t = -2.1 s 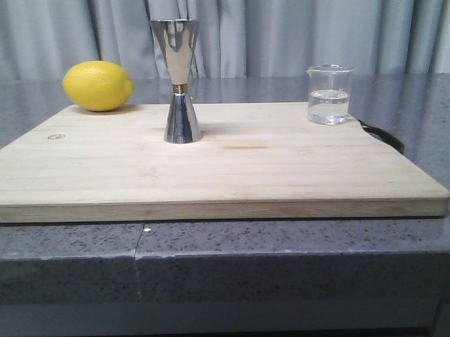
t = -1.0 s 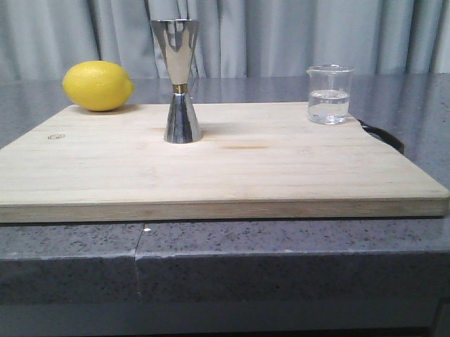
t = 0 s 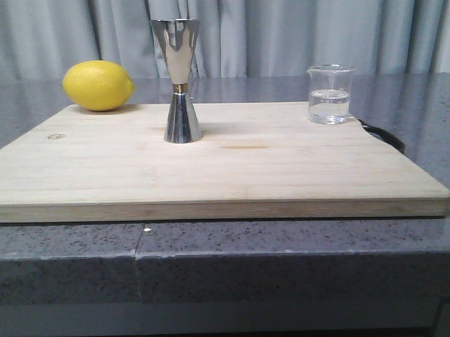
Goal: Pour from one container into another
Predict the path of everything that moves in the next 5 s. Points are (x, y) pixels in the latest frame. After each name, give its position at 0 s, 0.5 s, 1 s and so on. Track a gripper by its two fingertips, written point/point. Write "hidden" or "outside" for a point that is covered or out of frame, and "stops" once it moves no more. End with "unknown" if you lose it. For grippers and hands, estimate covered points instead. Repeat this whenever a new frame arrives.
steel double-cone jigger: (179, 81) (179, 81) (179, 81) (179, 81) (179, 81) (179, 81) (179, 81) (179, 81) (179, 81) (181, 73) (183, 64)
robot's left gripper: outside outside outside outside outside outside (39, 81)/(61, 62) (137, 82)/(153, 81) (197, 77)/(212, 78) (206, 66)/(213, 66) (212, 56)/(218, 55)

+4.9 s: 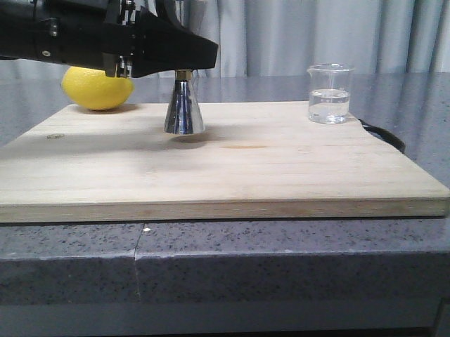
small glass beaker: (329, 95) (329, 95) (329, 95) (329, 95) (322, 94) (325, 76) (331, 10) hidden hidden hidden hidden
robot's right gripper: outside (336, 36)/(401, 39) (302, 83)/(361, 80) (299, 88)/(353, 84) (297, 99)/(327, 95) (303, 80)/(335, 75) (306, 4)/outside outside outside outside outside

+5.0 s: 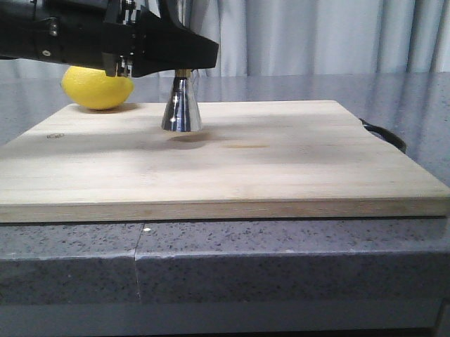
small glass beaker: hidden hidden hidden hidden hidden hidden hidden (333, 12) (331, 55) (322, 90) (321, 91)
robot's right gripper: outside outside outside outside outside outside outside (312, 5)/(345, 2) (308, 59)/(338, 57) (298, 97)/(327, 93) (294, 98)/(337, 92)

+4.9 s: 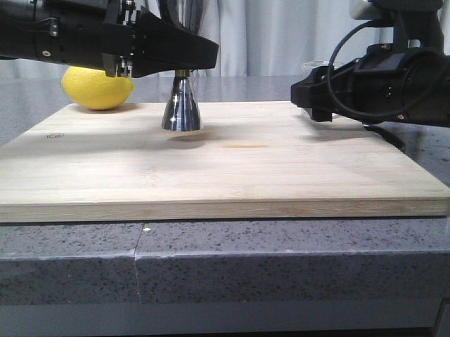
steel double-cone jigger: (182, 62) (182, 62) (182, 62) (182, 62) (182, 64) (181, 67) (172, 63) (174, 74) (173, 79) stops
robot's left gripper: (212, 56)/(218, 55) (212, 56)/(218, 55) (212, 56)/(218, 55) (212, 56)/(218, 55) (212, 57)/(217, 57) (211, 58)/(216, 61) (202, 55)/(207, 58) (208, 74)/(212, 75) (201, 79)/(207, 81) (196, 79)/(205, 81) (135, 78)/(143, 89)
robot's right gripper: (294, 98)/(333, 92) (330, 91)/(379, 83) (429, 44)/outside outside outside outside outside outside outside outside outside

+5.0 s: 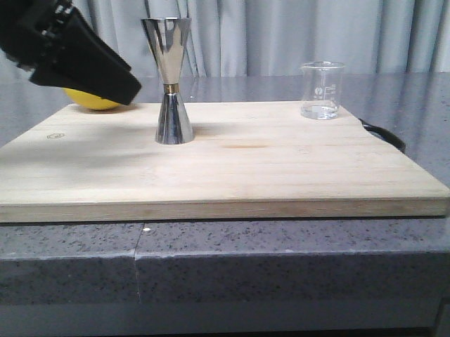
robot's left gripper: (135, 78)/(143, 89) outside outside stops

